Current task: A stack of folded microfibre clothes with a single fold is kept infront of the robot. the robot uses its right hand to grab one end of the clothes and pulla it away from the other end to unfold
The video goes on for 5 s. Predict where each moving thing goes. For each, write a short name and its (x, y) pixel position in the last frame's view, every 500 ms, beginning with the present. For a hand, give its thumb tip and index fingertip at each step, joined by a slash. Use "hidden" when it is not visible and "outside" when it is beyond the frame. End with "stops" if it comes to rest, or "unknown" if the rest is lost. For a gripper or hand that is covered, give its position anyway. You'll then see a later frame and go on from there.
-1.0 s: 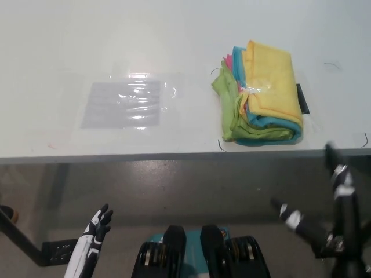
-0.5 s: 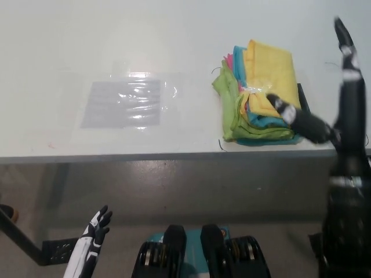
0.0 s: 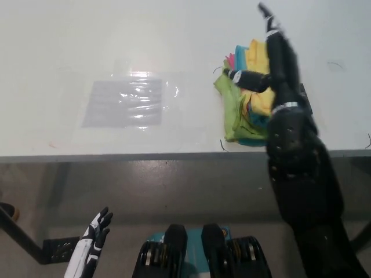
stack of coloured microfibre cloths: (261, 96) (261, 96) (271, 89) (274, 97) (269, 103) (268, 105) (279, 112) (292, 121) stops
left robot hand: (108, 229)/(107, 207) (111, 230)/(111, 209) (110, 228)/(111, 208) (111, 229)/(111, 208) (111, 230)/(112, 209) (112, 235)/(113, 209) (110, 239)/(110, 213) (98, 249)/(98, 225) (96, 250)/(96, 226) (96, 249)/(97, 225) (105, 240)/(106, 218)
right robot hand: (225, 71)/(260, 5) (220, 118)/(240, 69) (251, 79)/(267, 47) (259, 70)/(285, 41) (244, 89)/(286, 58) (258, 85)/(286, 71) (335, 87)/(343, 70) (369, 108)/(370, 103) outside outside (291, 243)/(283, 228)

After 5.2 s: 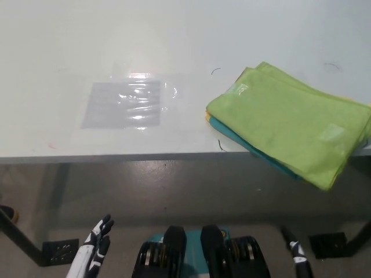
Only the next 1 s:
left robot hand: (108, 236)/(110, 215) (115, 235)/(117, 208) (117, 235)/(118, 209)
right robot hand: (291, 243)/(283, 228) (272, 243)/(259, 227) (270, 243)/(257, 227)

